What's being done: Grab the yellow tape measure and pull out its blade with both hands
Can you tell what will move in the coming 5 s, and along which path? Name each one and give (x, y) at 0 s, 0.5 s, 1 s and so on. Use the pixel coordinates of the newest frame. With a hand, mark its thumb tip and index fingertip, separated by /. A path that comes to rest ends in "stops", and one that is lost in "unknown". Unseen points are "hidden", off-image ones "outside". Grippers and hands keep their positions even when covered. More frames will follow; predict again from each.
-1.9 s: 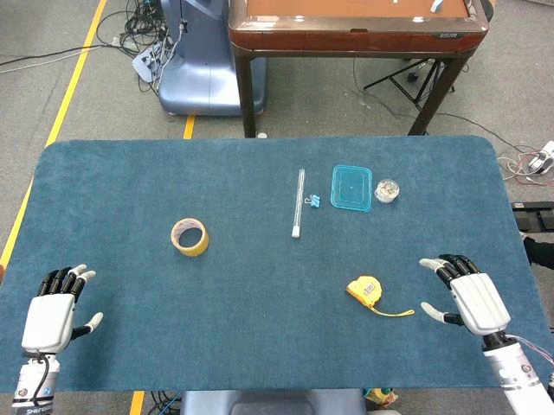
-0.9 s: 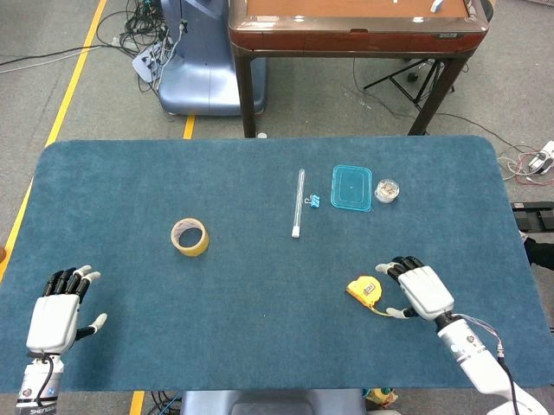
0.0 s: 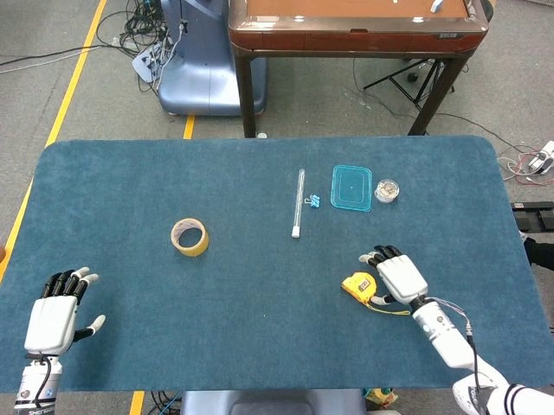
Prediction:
yellow tape measure: (360, 286) (347, 273) (346, 276) (347, 285) (348, 288) (348, 284) (348, 282) (346, 283) (328, 271) (303, 258) (270, 257)
left hand: (104, 316)/(98, 277) (102, 315)/(96, 275) (101, 317)/(94, 276) (101, 317)/(95, 277) (101, 318)/(95, 278) (101, 319)/(94, 278) (100, 319)/(93, 278) (99, 318)/(93, 278) (121, 294)/(119, 253) (160, 271)/(151, 224) (184, 265)/(173, 215)
right hand: (371, 298)/(360, 259) (347, 292)/(336, 253) (342, 302)/(329, 263) (342, 314)/(327, 273) (351, 307)/(339, 267) (351, 301)/(340, 261) (348, 299)/(336, 262) (347, 297)/(337, 267) (329, 285)/(319, 254) (304, 272)/(296, 239) (270, 272)/(264, 239)

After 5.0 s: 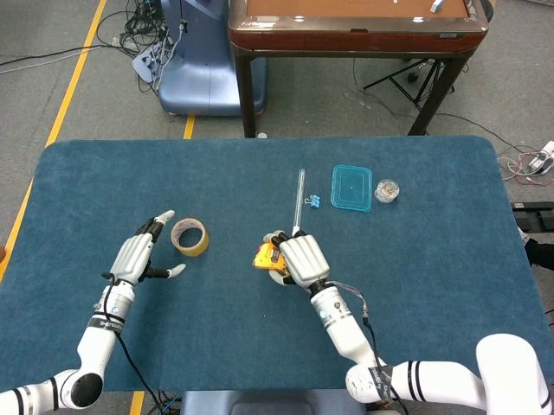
yellow tape measure: (270, 257) (255, 255) (252, 254) (248, 254) (244, 254) (240, 254) (239, 254) (239, 253) (241, 254) (244, 254) (247, 253)
left hand: (184, 265)/(173, 215) (204, 266)/(194, 215) (217, 267)/(208, 216) (225, 266)/(214, 215) (228, 264)/(216, 214) (227, 263)/(215, 214) (225, 263)/(213, 213) (223, 261)/(209, 213) (221, 259)/(206, 211) (214, 253)/(197, 207) (207, 251)/(189, 205)
right hand: (270, 272)/(264, 239) (255, 270)/(250, 238) (252, 269)/(247, 237) (247, 268)/(243, 236) (243, 268)/(239, 236) (240, 268)/(236, 236) (238, 269)/(235, 237) (237, 267)/(235, 236) (240, 268)/(237, 236) (243, 268)/(239, 237) (245, 267)/(242, 236)

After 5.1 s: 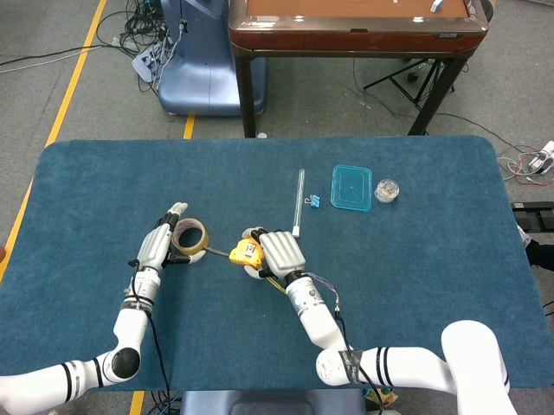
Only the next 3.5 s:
yellow tape measure: (248, 253) (249, 252) (254, 249) (261, 247) (275, 251) (290, 253) (301, 248) (328, 248)
left hand: (205, 251)/(187, 205) (196, 242)/(192, 218) (192, 241)/(195, 234) (190, 240)/(195, 237) (180, 237)/(185, 235) (175, 235)/(180, 234) (163, 228)/(168, 227) (139, 221)/(145, 220)
right hand: (245, 267)/(242, 236) (248, 266)/(245, 235) (251, 263)/(249, 232) (258, 261)/(256, 230) (273, 265)/(270, 234) (287, 267)/(285, 236) (299, 262)/(296, 231) (325, 262)/(323, 231)

